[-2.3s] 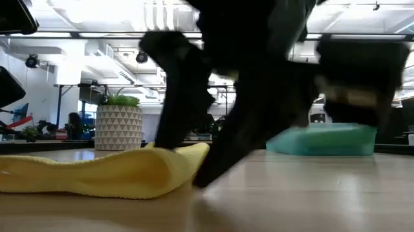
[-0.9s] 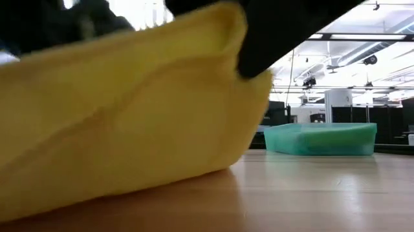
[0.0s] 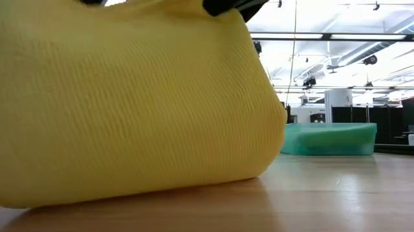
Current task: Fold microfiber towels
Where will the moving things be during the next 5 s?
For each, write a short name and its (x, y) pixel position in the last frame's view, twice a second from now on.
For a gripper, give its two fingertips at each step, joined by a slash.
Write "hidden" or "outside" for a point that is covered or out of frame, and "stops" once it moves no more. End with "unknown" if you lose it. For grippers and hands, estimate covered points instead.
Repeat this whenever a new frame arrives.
yellow microfiber towel: (129, 100) (165, 107) (176, 121) (178, 134) (181, 142) (182, 148) (182, 149) (182, 152) (180, 153) (177, 153) (175, 157)
robot's left gripper: (151, 167)/(151, 167) (152, 137)/(152, 137) (124, 112)/(124, 112) (79, 130)/(79, 130) (85, 126)/(85, 126) (86, 125)/(86, 125) (94, 114)/(94, 114) (161, 114)/(161, 114) (142, 146)/(142, 146) (123, 150)/(123, 150) (149, 141)/(149, 141)
robot's right gripper: (210, 8)/(210, 8) (220, 34)/(220, 34) (207, 62)/(207, 62) (195, 84)/(195, 84) (192, 98)/(192, 98) (187, 119)/(187, 119) (183, 111)/(187, 112) (204, 122)/(206, 126) (215, 132)/(216, 132) (226, 152)/(226, 152) (257, 149)/(257, 149)

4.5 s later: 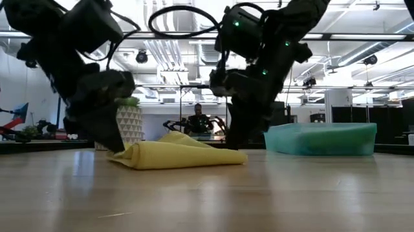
yellow microfiber towel: (177, 153) (175, 157) (175, 157) (174, 157) (174, 158) (160, 160) (154, 160) (150, 159) (150, 146) (146, 123) (135, 119)
robot's left gripper: (123, 150)/(123, 150) (149, 141)/(149, 141) (101, 98)/(101, 98) (124, 126)/(98, 118) (123, 174)/(96, 171) (115, 158)/(88, 149) (108, 149)/(82, 141) (85, 172)/(50, 172) (66, 168)/(61, 168) (33, 55)/(33, 55) (12, 79)/outside
robot's right gripper: (226, 152)/(226, 152) (257, 149)/(257, 149) (242, 88)/(242, 89) (262, 114)/(244, 120) (242, 113)/(225, 117) (243, 163)/(223, 158) (220, 136)/(206, 137) (231, 190)/(219, 183) (227, 182)/(226, 182) (264, 74)/(263, 75) (268, 85)/(267, 86)

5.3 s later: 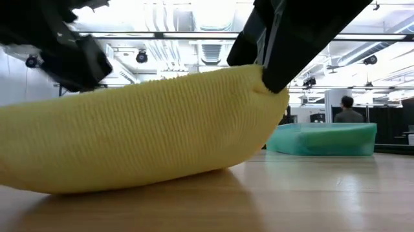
yellow microfiber towel: (133, 132) (134, 124) (135, 117) (142, 123) (157, 144) (177, 151) (179, 150) (177, 150) (177, 153) (177, 153) (157, 155)
robot's left gripper: (95, 81)/(67, 48) (161, 133)/(161, 133) (151, 172)/(151, 172) (140, 174)/(140, 174) (144, 166)/(144, 166) (145, 164)/(145, 164) (145, 164)/(145, 164) (144, 157)/(144, 157) (163, 115)/(163, 115) (129, 162)/(129, 162) (119, 167)/(119, 167)
robot's right gripper: (271, 86)/(270, 86) (270, 83)/(269, 83) (254, 54)/(254, 55) (225, 59)/(225, 60) (233, 108)/(233, 109) (227, 140)/(227, 140) (224, 143)/(224, 143) (211, 120)/(217, 125) (247, 43)/(261, 74) (181, 59)/(194, 92) (114, 95)/(130, 124)

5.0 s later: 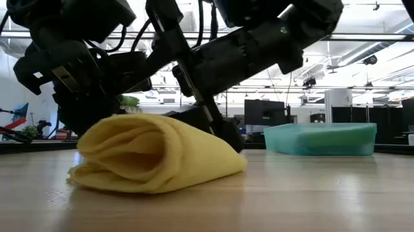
yellow microfiber towel: (157, 155) (157, 156) (157, 157) (157, 158) (154, 161) (161, 162) (164, 162) (166, 162) (153, 159) (150, 161) (149, 161)
robot's left gripper: (119, 167)/(119, 167) (88, 171)/(88, 171) (87, 175)/(87, 175) (95, 171)/(95, 171) (100, 166)/(100, 166) (96, 171)/(96, 171) (90, 173)/(90, 173) (91, 171)/(91, 171) (103, 163)/(103, 163) (108, 115)/(108, 115) (103, 132)/(103, 126)
robot's right gripper: (114, 95)/(130, 124) (113, 11)/(130, 50) outside/(143, 39) (156, 32)/(170, 61) (154, 119)/(164, 124) (130, 153)/(146, 151) (193, 76)/(216, 96) (262, 140)/(289, 154) (218, 144)/(246, 158) (212, 136)/(240, 152) (211, 136)/(239, 151)

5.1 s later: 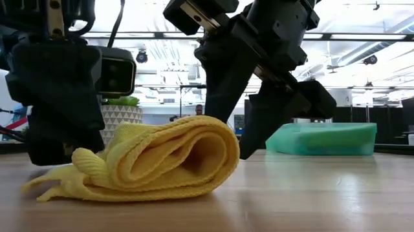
yellow microfiber towel: (149, 161) (151, 162) (148, 162) (137, 159) (148, 116) (247, 70) (276, 89) (305, 108) (324, 120) stops
robot's left gripper: (101, 142)/(102, 128) (101, 182)/(108, 156) (105, 184)/(113, 159) (115, 183)/(124, 159) (150, 26)/(149, 0) outside (163, 4)/outside (198, 16)/(199, 4) (200, 23)/(201, 12) (200, 25)/(201, 14) (200, 28)/(201, 18)
robot's right gripper: (210, 136)/(238, 151) (187, 108)/(216, 130) (177, 124)/(199, 153) (179, 137)/(188, 150) (176, 98)/(177, 99) (247, 47)/(247, 47) (296, 51)/(296, 51) (308, 94)/(308, 94) (331, 121)/(331, 121) (334, 120)/(331, 117) (319, 91)/(319, 90)

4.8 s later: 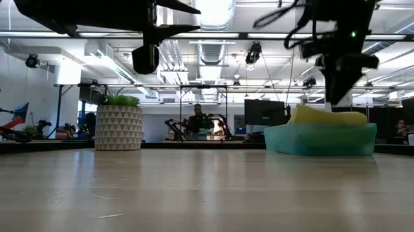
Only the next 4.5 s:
robot's left gripper: (200, 26)/(201, 16) (200, 29)/(201, 19) (199, 31)/(201, 20) (199, 41)/(200, 32) (254, 45)/(255, 36) (309, 110)/(311, 108) (298, 103)/(298, 103) (280, 99)/(280, 99) (247, 11)/(247, 11) (190, 3)/(190, 3)
robot's right gripper: (334, 107)/(329, 104) (312, 101)/(312, 101) (301, 112)/(301, 112) (300, 123)/(300, 123) (324, 93)/(324, 93) (341, 114)/(341, 114) (335, 105)/(335, 105) (328, 107)/(328, 107) (297, 15)/(297, 15) outside

